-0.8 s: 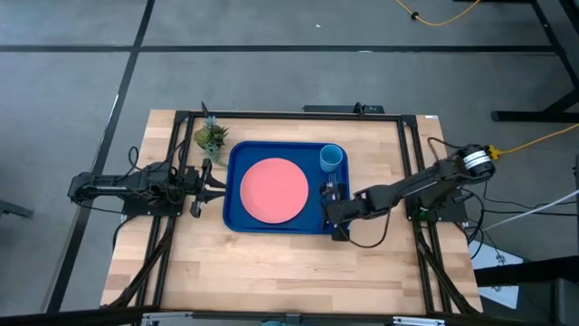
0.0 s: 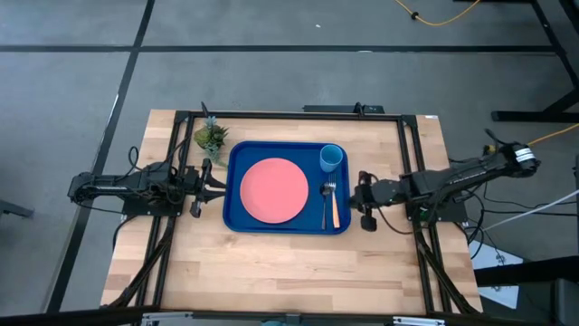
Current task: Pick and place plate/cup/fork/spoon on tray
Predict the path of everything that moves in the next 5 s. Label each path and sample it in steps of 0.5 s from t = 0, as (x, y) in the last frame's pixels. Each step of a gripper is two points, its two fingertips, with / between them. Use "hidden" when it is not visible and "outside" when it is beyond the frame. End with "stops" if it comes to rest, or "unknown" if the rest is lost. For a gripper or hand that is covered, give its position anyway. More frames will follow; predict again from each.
robot's right gripper: (343, 206)/(343, 204) (353, 198)/(353, 196) (356, 198)/(356, 197) (358, 197)/(358, 195) (363, 186)/(363, 184) (364, 195)/(364, 193) stops

